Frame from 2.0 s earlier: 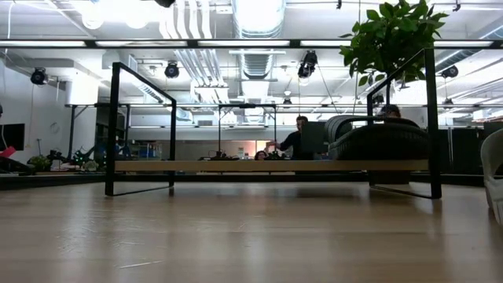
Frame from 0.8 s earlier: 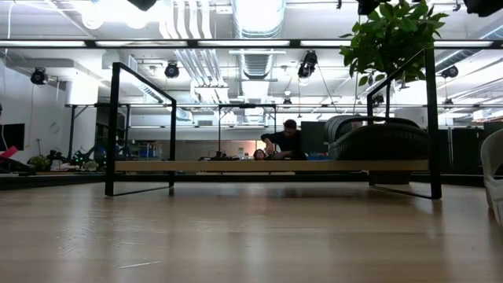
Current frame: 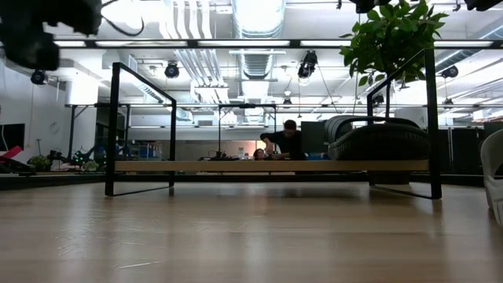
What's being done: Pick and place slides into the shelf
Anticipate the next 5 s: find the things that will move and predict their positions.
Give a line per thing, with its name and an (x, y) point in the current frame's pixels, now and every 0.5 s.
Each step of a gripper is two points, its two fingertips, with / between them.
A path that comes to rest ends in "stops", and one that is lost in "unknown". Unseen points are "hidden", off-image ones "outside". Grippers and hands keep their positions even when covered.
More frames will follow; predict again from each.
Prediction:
robot's left gripper: (13, 47)/(6, 23) outside outside outside outside outside outside outside outside outside outside

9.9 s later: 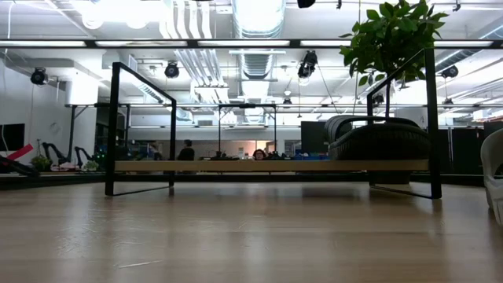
black slide sandal: hidden (193, 5) (235, 10) hidden hidden (258, 1) hidden hidden hidden hidden hidden

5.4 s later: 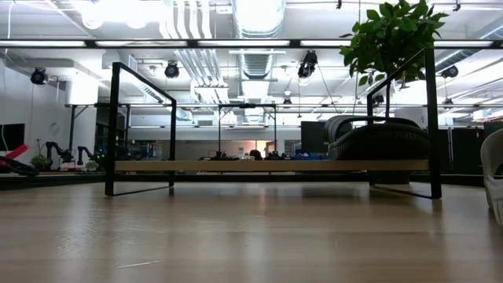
black slide sandal: hidden hidden (189, 3) (200, 5) (203, 5) (201, 5) (232, 8) (263, 11) (263, 15) (263, 19) (265, 25)
robot's left gripper: outside outside outside outside outside outside outside outside outside (167, 6)/outside (173, 5)/outside
robot's right gripper: outside outside outside outside outside outside outside outside outside outside (280, 5)/(282, 2)

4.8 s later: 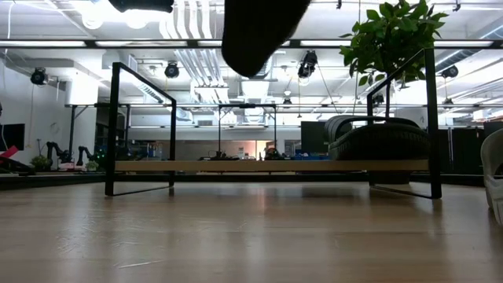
black slide sandal: (263, 22) (269, 28) (272, 27) (269, 23) (261, 22) (256, 21) (255, 19) (252, 19) (248, 20) (248, 20) (243, 17)
robot's left gripper: (167, 8)/(169, 2) outside (199, 7)/(198, 12) (208, 11)/(207, 23) (215, 21)/(213, 33) (216, 22)/(214, 34) (213, 24)/(212, 35) (213, 25)/(210, 35) (213, 21)/(210, 39) (224, 50)/(222, 57) (222, 35)/(222, 38)
robot's right gripper: outside (280, 6)/(283, 3) (281, 1)/outside outside outside outside outside outside outside outside outside

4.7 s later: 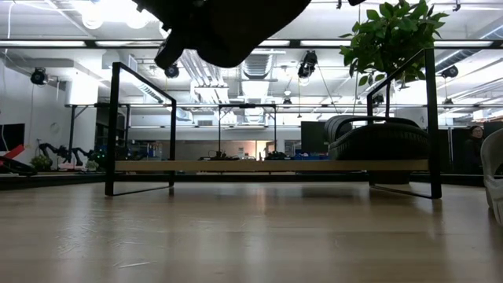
black slide sandal: (250, 20) (239, 16) (239, 16) (239, 15) (239, 13) (240, 18) (243, 21) (242, 21) (242, 21) stops
robot's left gripper: (225, 44)/(224, 48) (222, 33)/(222, 36) (233, 25)/(233, 28) (234, 25)/(234, 28) (234, 22)/(235, 25) (233, 32)/(233, 35) (230, 42)/(231, 44) (231, 40)/(231, 43) (229, 43)/(229, 46) (226, 48)/(227, 50) (226, 51)/(227, 53)
robot's right gripper: outside outside outside outside outside outside (366, 9)/(370, 5) outside outside outside outside

